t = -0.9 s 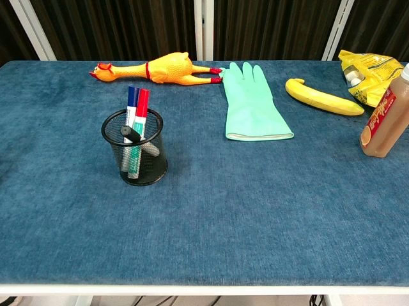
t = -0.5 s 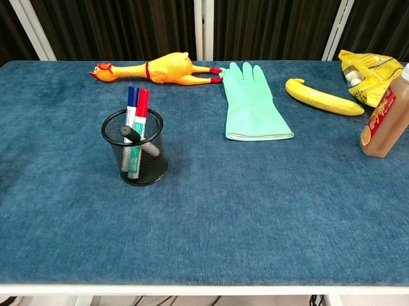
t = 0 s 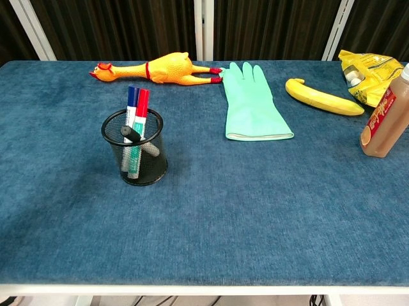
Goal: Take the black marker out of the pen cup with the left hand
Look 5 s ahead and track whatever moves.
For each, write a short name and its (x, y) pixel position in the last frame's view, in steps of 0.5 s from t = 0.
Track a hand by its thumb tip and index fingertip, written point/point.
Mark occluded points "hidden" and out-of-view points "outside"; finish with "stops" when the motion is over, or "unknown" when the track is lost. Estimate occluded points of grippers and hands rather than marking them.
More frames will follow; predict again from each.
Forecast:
black marker: (141, 141) (141, 141) (141, 141) (141, 141) (141, 141) (141, 141) (141, 141) (142, 133) (128, 85) (69, 32) (64, 71)
left robot hand: outside (79, 146)/(104, 101) (113, 143)/(130, 111) (125, 143)/(136, 119) (128, 143)/(136, 124) (130, 142)/(136, 127) (131, 142)/(133, 128) (133, 133)/(131, 123) (110, 81)/(109, 68) (42, 18)/(48, 12) (48, 63)/(47, 56)

